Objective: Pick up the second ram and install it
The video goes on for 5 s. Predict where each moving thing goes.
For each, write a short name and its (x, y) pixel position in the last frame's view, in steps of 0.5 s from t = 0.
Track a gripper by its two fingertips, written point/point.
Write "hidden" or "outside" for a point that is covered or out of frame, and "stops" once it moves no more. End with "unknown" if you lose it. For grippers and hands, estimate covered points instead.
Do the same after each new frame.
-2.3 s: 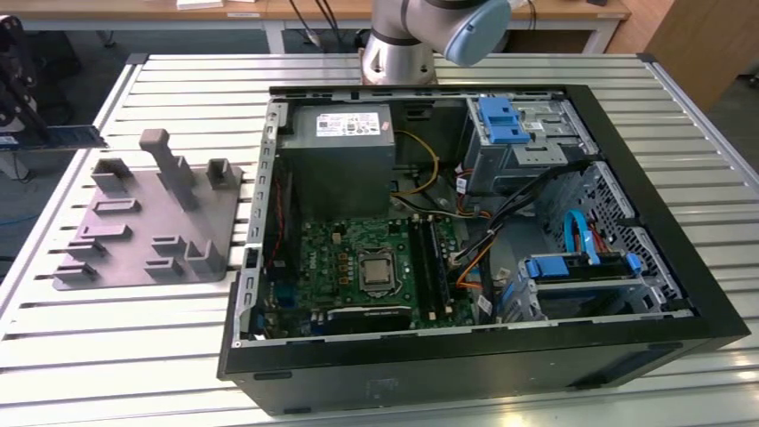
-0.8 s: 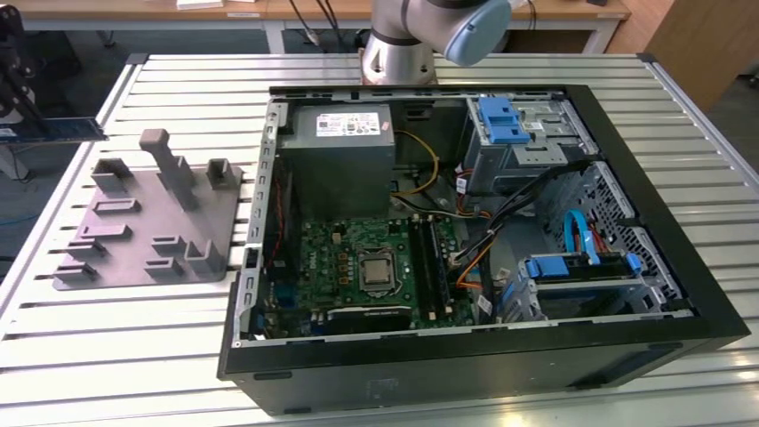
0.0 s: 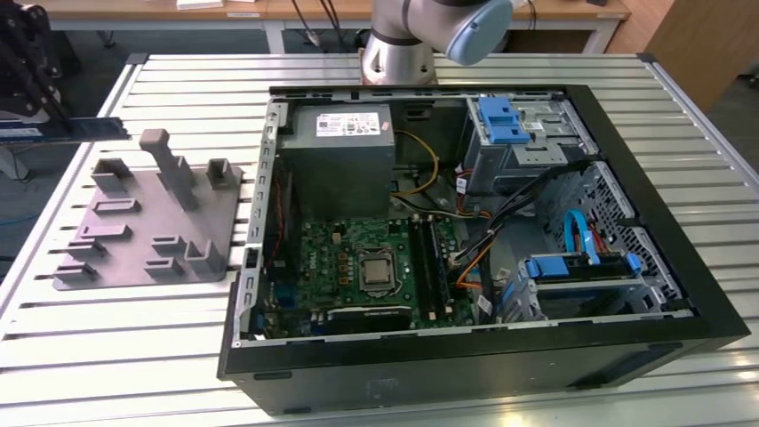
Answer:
blue RAM stick: (49, 130) (62, 130) (72, 130) (79, 130) (91, 130) (102, 129) (111, 129) (124, 128) (135, 128) (145, 128) (153, 128)
gripper: (69, 135)/(68, 138) (82, 135)/(80, 138) (91, 135)/(90, 138) (101, 135)/(100, 137) (112, 134)/(111, 137) (120, 134)/(119, 137) (131, 134)/(130, 137) (143, 134)/(142, 136) (153, 133)/(152, 136) (162, 133)/(161, 136) (170, 133)/(169, 136)

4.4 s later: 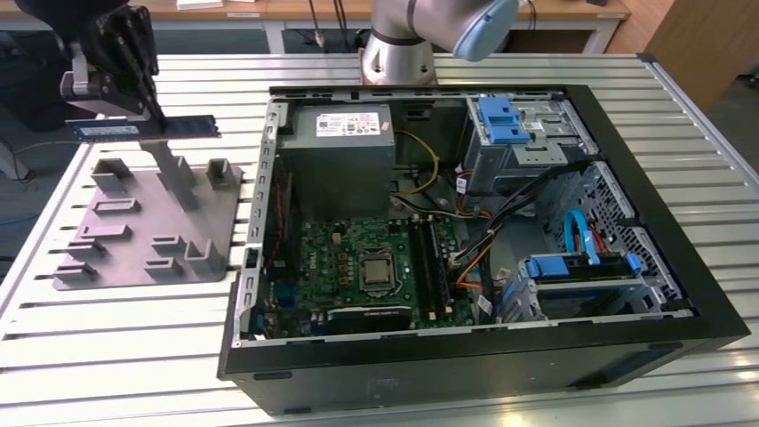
blue RAM stick: (144, 128) (151, 128) (160, 128) (170, 128) (179, 128) (186, 127) (195, 127) (204, 127) (213, 127) (222, 127) (231, 127)
gripper: (160, 133)/(159, 136) (168, 133)/(168, 136) (177, 133)/(177, 135) (186, 133)/(185, 135) (193, 132)/(193, 135) (202, 132)/(201, 135) (210, 132)/(209, 135) (218, 132)/(217, 135) (226, 132)/(225, 135) (235, 132)/(235, 134) (245, 132)/(245, 134)

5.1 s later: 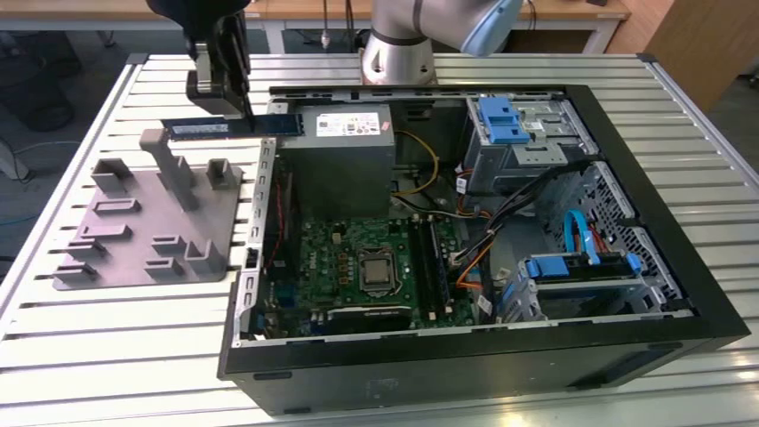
blue RAM stick: (232, 127) (242, 127) (251, 127) (260, 127) (269, 127) (277, 127) (285, 126) (294, 126) (303, 126) (312, 126) (319, 126)
gripper: (247, 132)/(247, 134) (256, 132)/(255, 134) (265, 131)/(264, 134) (273, 131)/(273, 134) (281, 131)/(281, 134) (289, 131)/(289, 134) (298, 131)/(298, 134) (306, 131)/(306, 134) (315, 131)/(315, 133) (323, 131)/(323, 133) (330, 131)/(330, 133)

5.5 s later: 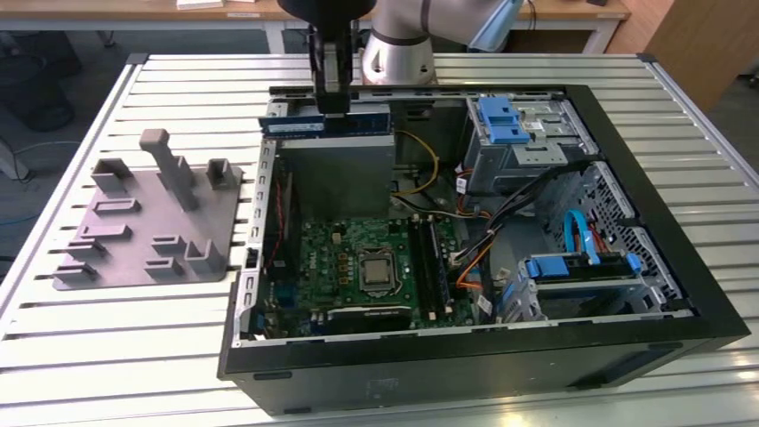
blue RAM stick: (326, 126) (334, 126) (341, 126) (348, 126) (355, 129) (361, 135) (366, 141) (372, 148) (379, 160) (385, 173) (391, 185)
gripper: (338, 131)/(338, 133) (344, 131)/(344, 133) (354, 131)/(354, 133) (360, 131)/(360, 133) (367, 132)/(368, 135) (372, 138)/(373, 141) (375, 146)/(375, 149) (386, 152)/(386, 155) (397, 158)/(397, 161) (401, 172)/(401, 175) (403, 189)/(403, 192)

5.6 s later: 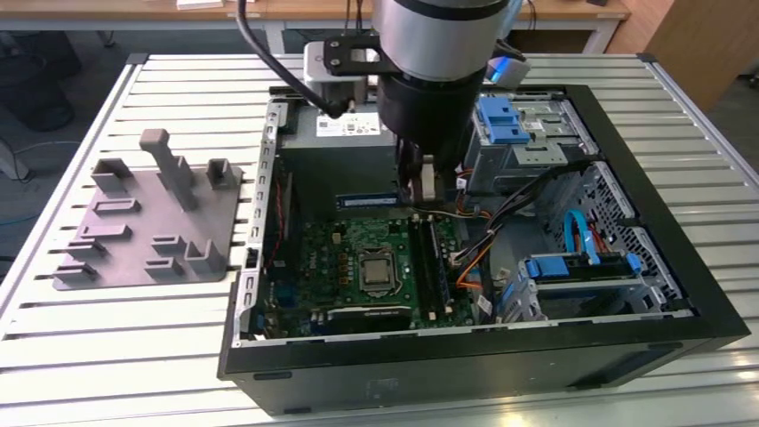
blue RAM stick: (398, 199) (401, 204) (404, 208) (406, 211) (407, 213) (408, 215) stops
gripper: (408, 205)/(408, 208) (411, 210)/(412, 213) (413, 212)/(413, 215) (413, 214)/(413, 217) (413, 215)/(414, 218) (414, 218)/(414, 221) stops

